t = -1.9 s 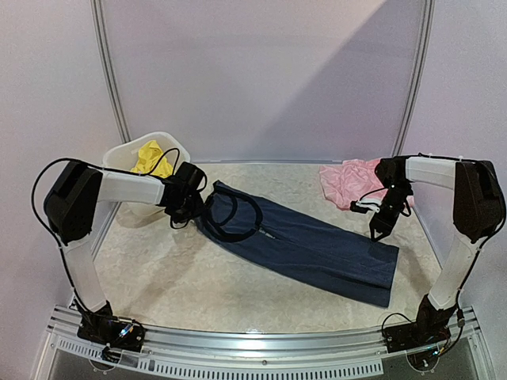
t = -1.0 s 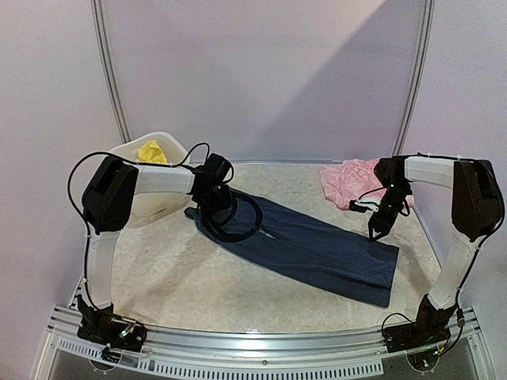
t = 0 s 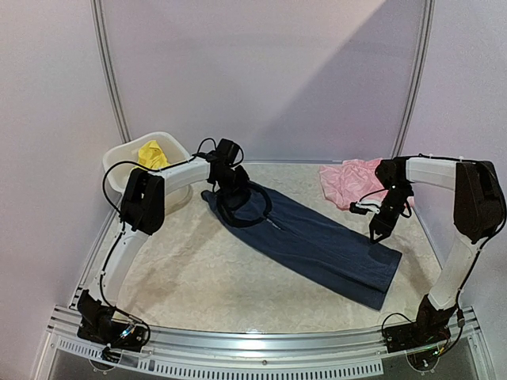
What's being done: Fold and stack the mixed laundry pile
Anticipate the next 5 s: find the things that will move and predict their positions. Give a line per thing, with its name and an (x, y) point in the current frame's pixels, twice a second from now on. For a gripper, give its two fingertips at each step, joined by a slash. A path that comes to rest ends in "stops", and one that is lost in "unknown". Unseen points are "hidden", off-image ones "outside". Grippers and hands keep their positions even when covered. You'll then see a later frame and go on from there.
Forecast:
navy blue tank top: (304, 241) (303, 240) (308, 243) (314, 246) (311, 247) (309, 247) (305, 245) (301, 242) stops
robot's left gripper: (241, 191)/(247, 186) (237, 173)/(247, 168) (258, 193)/(270, 191) (232, 223)/(246, 222) (222, 217)/(233, 212) (236, 203)/(236, 203) (238, 186)/(238, 186) (221, 171)/(233, 166) (244, 227)/(257, 225) (265, 260)/(281, 256) (289, 293)/(303, 285)
robot's right gripper: (372, 242)/(377, 233) (381, 241)/(386, 232) (389, 257)/(392, 252) (396, 284)/(397, 282) (390, 280)/(393, 277) (388, 272)/(392, 268) (383, 262)/(388, 258) (380, 272)/(384, 267) (378, 289)/(380, 286) (380, 270)/(389, 262) (381, 233)/(391, 224)

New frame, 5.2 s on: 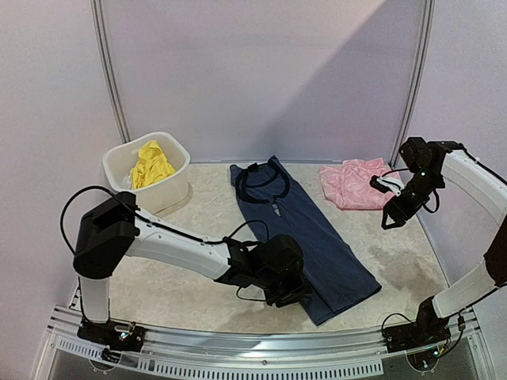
navy blue tank top: (301, 242) (303, 244) (284, 247) (275, 248) (273, 249) (273, 249) (273, 249) (273, 249) (273, 249) (273, 247) (272, 237)
robot's left gripper: (298, 300)/(312, 292) (313, 305)/(315, 303) (268, 302)/(268, 302) (226, 294)/(238, 290) (204, 288)/(216, 287) (236, 312)/(248, 306) (241, 320)/(252, 313) (247, 325)/(256, 320) (245, 325)/(251, 321) (249, 323)/(249, 323) (246, 287)/(246, 287)
robot's right gripper: (383, 227)/(394, 218) (384, 211)/(396, 202) (378, 223)/(388, 215) (375, 245)/(380, 232) (361, 272)/(362, 257) (331, 272)/(335, 261) (321, 290)/(332, 290) (326, 304)/(340, 306) (322, 313)/(332, 313) (320, 307)/(320, 307) (317, 283)/(318, 283)

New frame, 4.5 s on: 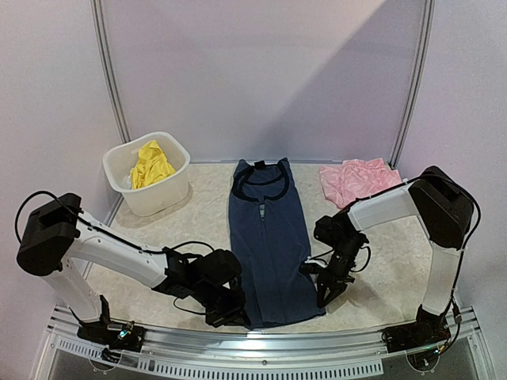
navy blue tank top: (273, 247) (272, 237) (271, 226) (270, 219) (269, 215) (268, 212) stops
robot's left gripper: (249, 322)/(249, 322) (245, 285)/(245, 285) (234, 268)/(234, 268) (236, 246)/(237, 246) (236, 231)/(236, 231) (237, 225)/(237, 225) (232, 216)/(237, 214) (215, 212)/(227, 208) (225, 256)/(237, 250) (236, 250)/(244, 244) (235, 251)/(243, 244)
robot's right gripper: (320, 307)/(320, 307) (317, 281)/(318, 281) (313, 254)/(314, 254) (309, 228)/(310, 228) (304, 209)/(305, 210) (301, 210)/(302, 211) (296, 204)/(301, 206) (317, 213)/(328, 219) (315, 233)/(325, 241) (308, 237)/(315, 244) (305, 238)/(311, 245)

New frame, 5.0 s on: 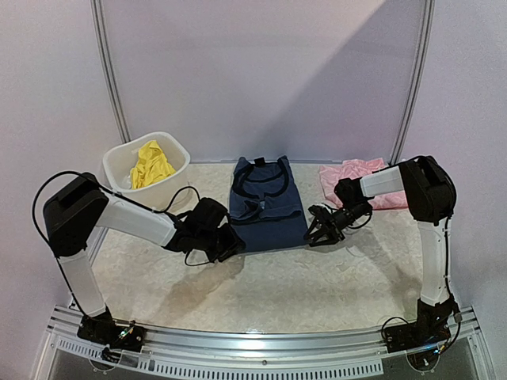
navy blue tank top: (268, 208) (268, 208) (268, 208) (268, 208) (268, 208) (268, 208) (268, 209) (272, 203) (276, 207) (278, 205) (277, 201)
robot's left gripper: (235, 251)/(244, 244) (233, 258)/(242, 249) (241, 254)/(248, 245) (232, 249)/(237, 244) (232, 248)/(238, 241) (235, 251)/(242, 245) (238, 249)/(239, 248) (236, 220)/(236, 220) (239, 206)/(239, 205) (247, 183)/(247, 182) (248, 182)/(248, 181)
robot's right gripper: (305, 238)/(311, 245) (305, 238)/(311, 245) (305, 239)/(310, 245) (304, 240)/(308, 245) (304, 240)/(307, 244) (304, 240)/(307, 245) (307, 242)/(307, 242) (315, 221)/(316, 222) (320, 210)/(320, 210) (313, 183)/(313, 183) (308, 176)/(309, 177)

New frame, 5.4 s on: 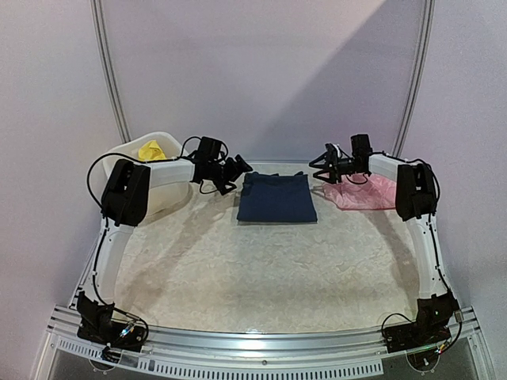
navy blue tank top: (276, 199) (276, 199) (276, 199) (276, 199) (276, 199) (281, 200) (299, 194) (330, 185) (360, 174) (371, 173) (379, 174)
robot's left gripper: (236, 185)/(251, 168) (227, 166)/(245, 151) (255, 173)/(272, 162) (255, 199)/(271, 186) (255, 200)/(270, 187) (253, 201)/(270, 187) (243, 190)/(260, 176) (239, 204)/(257, 191) (242, 206)/(261, 193) (244, 208)/(263, 196) (248, 211)/(267, 199)
robot's right gripper: (311, 165)/(315, 175) (323, 175)/(331, 182) (314, 193)/(323, 200) (302, 190)/(312, 198) (293, 190)/(300, 199) (294, 199)/(295, 200) (318, 181)/(319, 182) (344, 170)/(345, 171) (372, 159)/(373, 159) (390, 155)/(391, 155) (389, 158)/(395, 157)

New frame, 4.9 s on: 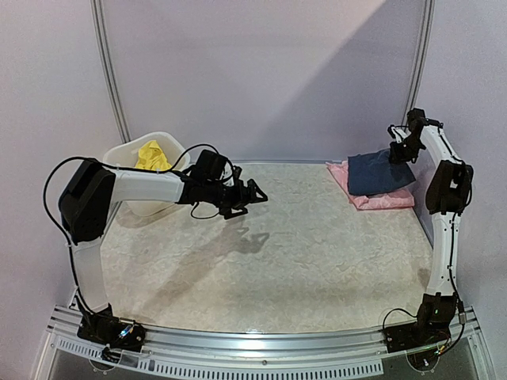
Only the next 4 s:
robot's left gripper: (248, 211)/(267, 199) (244, 214)/(267, 204) (200, 175)/(230, 182) (200, 177)/(230, 183) (213, 186)/(242, 193) (218, 194)/(247, 202) (222, 195)/(252, 203) (211, 174)/(241, 185) (189, 154)/(220, 161)
robot's right gripper: (389, 160)/(394, 159) (387, 160)/(404, 158) (392, 152)/(416, 149) (389, 142)/(410, 142) (387, 162)/(402, 169) (388, 156)/(402, 163) (389, 162)/(399, 166) (393, 151)/(414, 157) (379, 160)/(402, 161)

